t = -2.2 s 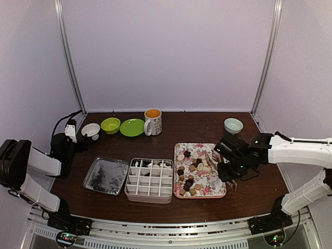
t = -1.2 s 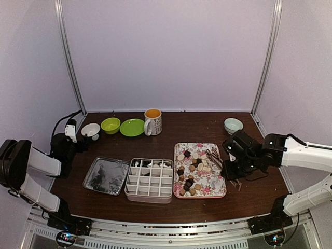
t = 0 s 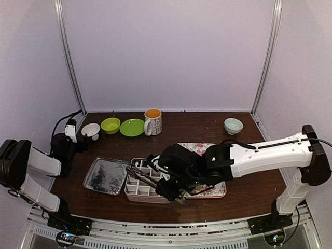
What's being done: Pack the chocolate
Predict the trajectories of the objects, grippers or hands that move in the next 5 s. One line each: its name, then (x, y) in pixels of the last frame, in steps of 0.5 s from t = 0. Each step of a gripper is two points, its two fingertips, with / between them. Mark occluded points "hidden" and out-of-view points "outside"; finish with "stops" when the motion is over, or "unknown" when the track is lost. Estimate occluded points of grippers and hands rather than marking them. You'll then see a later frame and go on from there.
metal tongs: (155, 184) (168, 182) (181, 179) (195, 176) (202, 182) (202, 184) (202, 186) (200, 181) (190, 177) (176, 182) (173, 183)
caramel chocolate piece: (131, 170) (132, 174) (133, 178) (134, 182) stops
caramel chocolate piece: hidden hidden hidden (182, 178) (182, 177) (182, 177) (181, 176) (177, 170) (162, 165) (148, 173) (146, 180)
robot's right gripper: (157, 191)/(161, 187) (156, 196)/(162, 191) (160, 188)/(168, 182) (196, 184)/(203, 178) (208, 192)/(214, 186) (207, 193)/(213, 187) (206, 193)/(210, 189) (203, 184)/(206, 181) (193, 184)/(196, 181) (179, 191)/(182, 188) (175, 192)/(179, 187)

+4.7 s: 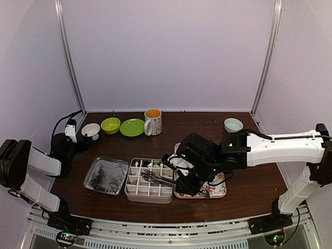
metal tongs: (174, 184) (173, 183) (188, 170) (200, 178) (201, 181) (200, 182) (202, 176) (197, 177) (191, 182) (186, 186) (186, 186)
caramel chocolate piece: (146, 176) (146, 182) stops
round dark chocolate: hidden hidden (180, 172) (180, 172) (180, 172) (180, 171) (180, 163) (173, 165) (164, 171) (157, 177) (156, 180)
robot's right gripper: (177, 191)/(180, 187) (175, 192)/(179, 187) (189, 175)/(194, 170) (204, 186)/(210, 181) (202, 188)/(208, 183) (202, 190)/(207, 186) (205, 180)/(209, 177) (198, 180)/(202, 176) (193, 190)/(196, 187) (190, 193)/(193, 190) (189, 194)/(193, 189)

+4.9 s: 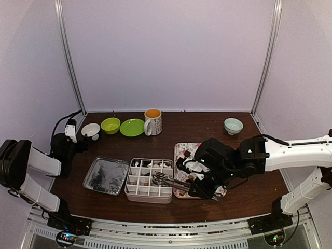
metal tongs: (186, 187) (186, 184) (189, 180) (194, 178) (199, 176) (200, 177) (201, 173) (199, 179) (196, 188) (198, 186) (208, 170)
caramel chocolate piece: hidden (182, 168) (182, 168) (182, 168) (182, 168) (181, 165) (180, 159) (173, 166) (166, 178) (165, 183) (164, 185)
robot's right gripper: (189, 194)/(192, 190) (189, 193)/(193, 187) (195, 181)/(200, 176) (202, 178)/(208, 174) (200, 182)/(207, 178) (200, 183)/(206, 180) (202, 178)/(207, 175) (198, 186)/(202, 183) (200, 195)/(203, 191) (199, 195)/(205, 188) (209, 173)/(216, 169)

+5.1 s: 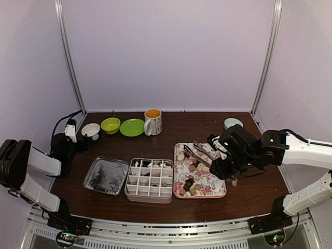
metal tongs: (212, 165) (210, 166) (207, 163) (203, 161) (202, 157) (195, 162) (175, 179) (157, 192) (157, 192) (157, 191) (179, 178)
square dark chocolate: (187, 154) (187, 154) (187, 154) (186, 153) (184, 149) (169, 153) (147, 169) (130, 184) (131, 189) (132, 192) (132, 192)
robot's right gripper: (210, 171)/(218, 166) (211, 172)/(218, 168) (207, 170)/(213, 166) (205, 167)/(211, 164) (204, 163)/(208, 160) (198, 166)/(202, 163) (175, 192)/(179, 188) (161, 199)/(165, 195) (160, 200)/(164, 195) (160, 199)/(166, 193) (172, 179)/(178, 174)

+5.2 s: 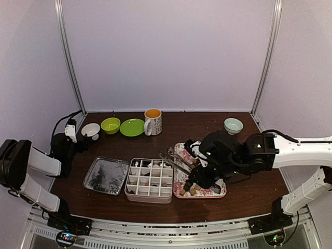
metal tongs: (191, 172) (200, 176) (208, 181) (208, 180) (206, 174) (207, 172) (208, 174) (208, 177) (201, 175) (199, 172) (203, 168)
caramel chocolate piece: (192, 168) (192, 168) (192, 168) (192, 166) (191, 162) (192, 162) (193, 164) (192, 164) (182, 162) (179, 162) (188, 164)
robot's right gripper: (190, 178)/(196, 174) (212, 185)/(219, 181) (211, 188)/(218, 184) (208, 186)/(215, 183) (206, 179)/(212, 177) (204, 177)/(210, 174) (207, 180)/(214, 177) (207, 182)/(213, 179) (200, 180)/(204, 177) (199, 177)/(206, 174) (203, 173)/(209, 170)

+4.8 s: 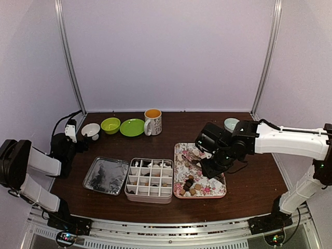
metal tongs: (204, 168) (201, 169) (203, 174) (203, 177) (202, 177) (201, 174) (202, 174) (205, 175) (204, 173) (200, 171) (197, 170)
caramel chocolate piece: (188, 164) (188, 164) (188, 164) (188, 164) (188, 164) (188, 164) (188, 164) (188, 163) (186, 161) (178, 162) (172, 162)
robot's right gripper: (203, 173)/(210, 170) (200, 174)/(207, 171) (203, 180)/(211, 178) (201, 182)/(209, 180) (201, 184)/(208, 181) (200, 179)/(206, 178) (201, 178)/(209, 175) (205, 181)/(210, 179) (205, 176)/(210, 174) (206, 174)/(211, 172) (196, 176)/(200, 174)

